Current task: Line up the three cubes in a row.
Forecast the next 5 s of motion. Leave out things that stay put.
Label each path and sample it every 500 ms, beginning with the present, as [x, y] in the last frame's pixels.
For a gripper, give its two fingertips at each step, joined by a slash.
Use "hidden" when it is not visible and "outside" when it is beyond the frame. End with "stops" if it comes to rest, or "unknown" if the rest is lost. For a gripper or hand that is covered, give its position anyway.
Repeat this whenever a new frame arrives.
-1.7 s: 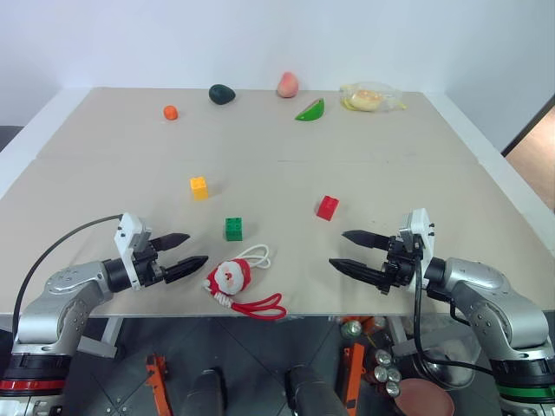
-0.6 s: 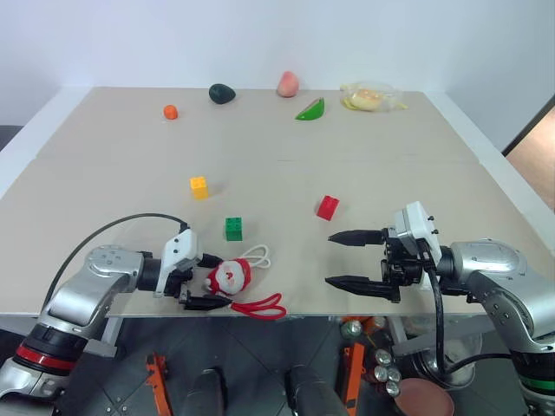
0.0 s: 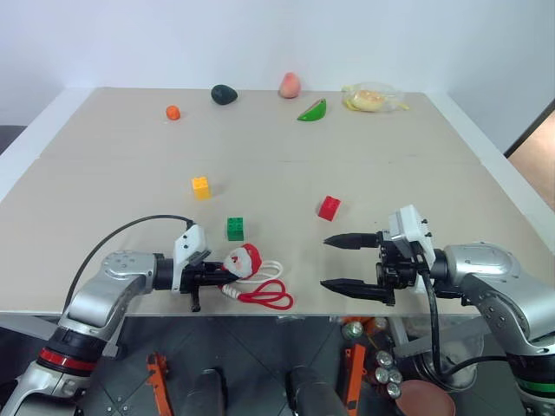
Santa plush toy with red and white ropes: [252, 276] [198, 247] [144, 218] [101, 195] stops
red cube: [330, 208] [332, 208] [334, 209] [336, 209] [334, 208] [333, 208] [330, 209] [326, 211] [321, 214] [310, 234] [306, 245]
left gripper: [236, 270]/[239, 278] [182, 239]/[187, 243] [128, 207]/[135, 208] [76, 179]/[96, 168] [152, 203]/[168, 216] [227, 227]/[239, 263] [239, 234]/[249, 275] [230, 236]/[241, 276] [222, 238]/[232, 278] [214, 244]/[222, 287] [213, 247]/[221, 291]
right gripper: [323, 242]/[319, 283] [318, 241]/[315, 282] [314, 241]/[311, 281] [310, 239]/[308, 279] [331, 220]/[320, 251] [353, 201]/[333, 222] [350, 199]/[331, 217] [337, 204]/[323, 221] [324, 210]/[314, 225] [313, 229]/[305, 246] [308, 239]/[301, 257]

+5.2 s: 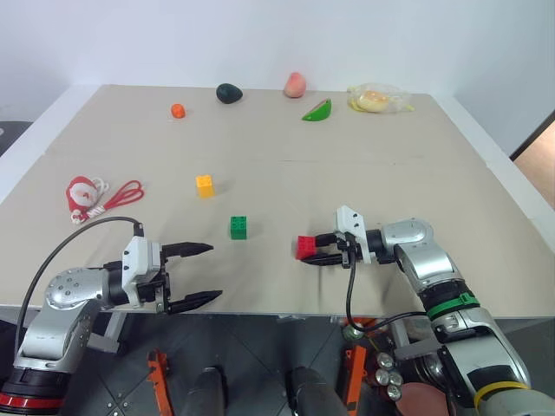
green cube: [238, 228] [238, 228] [238, 228] [238, 228] [242, 227] [245, 226] [253, 231] [262, 238] [267, 243] stops
left gripper: [214, 247]/[223, 291] [217, 244]/[226, 287] [213, 234]/[226, 270] [212, 221]/[227, 251] [225, 222]/[236, 245] [238, 222]/[245, 238] [249, 226]/[254, 240] [259, 233]/[262, 248] [265, 237]/[267, 253] [265, 238]/[267, 254] [262, 236]/[264, 267]
right gripper: [308, 242]/[300, 260] [304, 234]/[300, 269] [320, 216]/[317, 253] [330, 205]/[327, 243] [327, 211]/[323, 250] [325, 218]/[319, 257] [326, 223]/[319, 262] [332, 230]/[322, 269] [335, 235]/[324, 273] [335, 233]/[324, 271] [334, 229]/[324, 268]

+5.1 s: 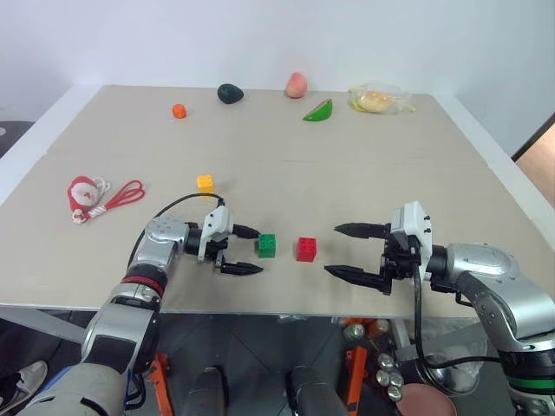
yellow cube: [206, 185] [206, 185] [206, 185] [206, 185] [206, 185] [206, 185] [214, 178] [223, 195] [231, 236] [226, 241] [225, 245]
left gripper: [262, 235]/[264, 270] [222, 225]/[228, 257] [201, 198]/[228, 216] [186, 187]/[218, 198] [194, 186]/[226, 198] [200, 186]/[219, 191] [206, 180]/[223, 184] [218, 194]/[232, 206] [226, 231]/[237, 248] [223, 236]/[231, 253] [226, 236]/[230, 258]
right gripper: [334, 229]/[323, 267] [332, 224]/[323, 262] [325, 224]/[317, 263] [326, 223]/[316, 262] [328, 227]/[317, 264] [328, 225]/[317, 263] [328, 224]/[317, 262] [340, 213]/[330, 250] [341, 206]/[329, 242] [340, 210]/[328, 246] [341, 211]/[328, 248]

